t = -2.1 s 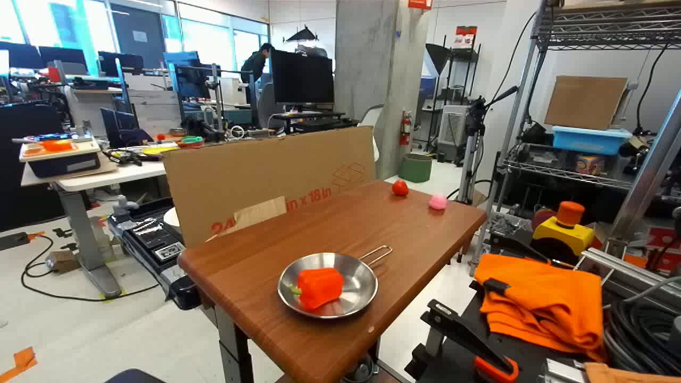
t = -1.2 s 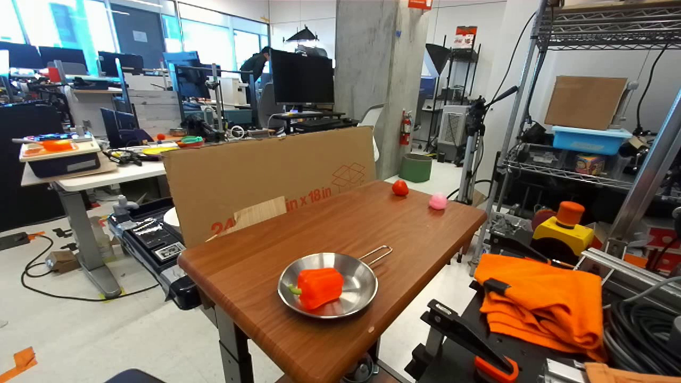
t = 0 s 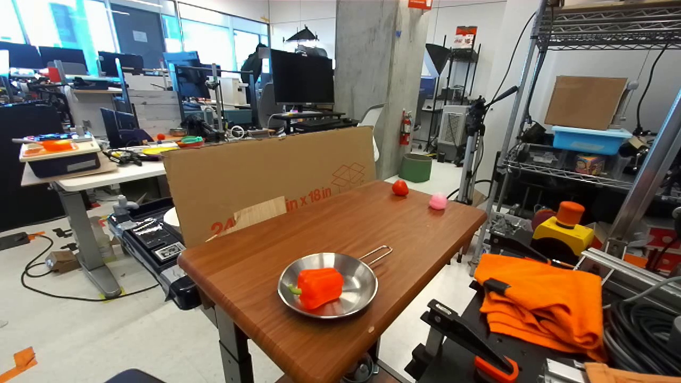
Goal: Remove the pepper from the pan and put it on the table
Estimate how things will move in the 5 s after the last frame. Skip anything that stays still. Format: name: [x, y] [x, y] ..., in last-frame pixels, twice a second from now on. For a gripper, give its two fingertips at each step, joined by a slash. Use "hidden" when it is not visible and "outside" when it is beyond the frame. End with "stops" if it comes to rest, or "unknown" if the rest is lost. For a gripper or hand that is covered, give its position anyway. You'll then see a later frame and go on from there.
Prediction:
gripper: outside outside outside outside outside outside outside outside outside outside [580, 26]/[603, 7]

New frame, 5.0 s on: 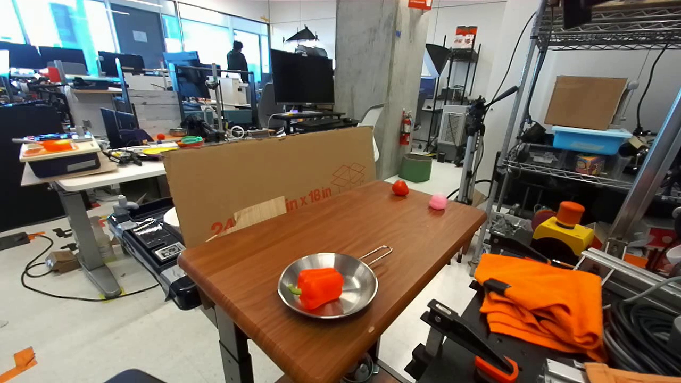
gripper: [580, 26]/[603, 7] [539, 58]/[566, 52] [539, 102]/[573, 95] [549, 110]/[578, 108] [529, 75]/[528, 92] [528, 77]/[513, 96] [510, 83]/[511, 95] [486, 93]/[491, 107] [454, 98]/[466, 116] [465, 105]/[475, 123] [477, 119]/[479, 139]

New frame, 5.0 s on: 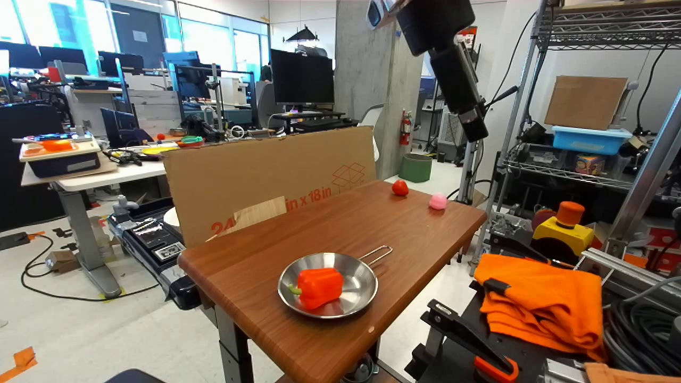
gripper: [477, 119]/[479, 139] [466, 129]/[464, 148] [440, 95]/[447, 117] [434, 95]/[451, 120] [464, 104]/[462, 127] [465, 110]/[462, 130] [437, 107]/[449, 132] [465, 108]/[465, 134] [480, 121]/[476, 143] [457, 118]/[457, 136] [408, 106]/[417, 124]

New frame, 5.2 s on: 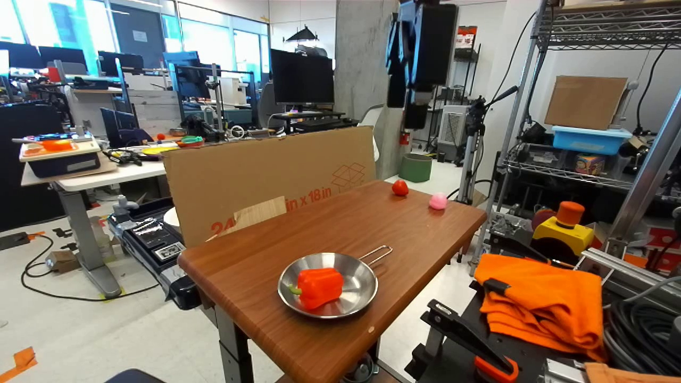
gripper: [396, 107]/[413, 127] [404, 123]/[428, 145] [416, 134]/[439, 157] [423, 147]/[446, 171] [430, 162]/[453, 186] [439, 150]/[451, 175] [468, 144]/[460, 168] [458, 149]/[451, 171] [454, 145]/[447, 167] [451, 145]/[448, 168] [446, 146]/[448, 168]

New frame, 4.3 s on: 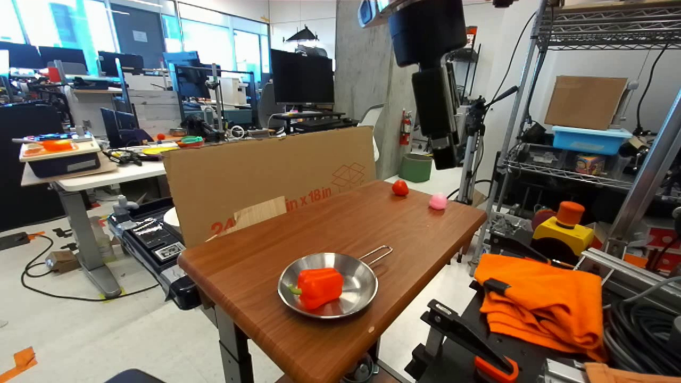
gripper: [450, 145]/[447, 167] [448, 146]/[448, 168] [423, 144]/[433, 166] [408, 147]/[431, 170] [424, 149]/[445, 176] [454, 154]/[466, 184] [464, 151]/[465, 180] [447, 126]/[443, 152] [442, 114]/[437, 139] stops

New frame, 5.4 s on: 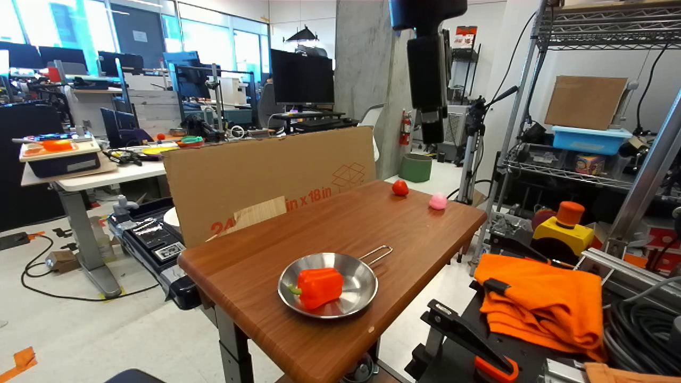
gripper: [439, 118]/[434, 141] [439, 118]/[434, 141] [439, 121]/[435, 145] [440, 126]/[435, 151] [439, 125]/[434, 151] [411, 128]/[408, 154] [415, 129]/[412, 157] [438, 130]/[433, 160] [407, 131]/[408, 160] [401, 132]/[405, 162] [401, 133]/[406, 163]

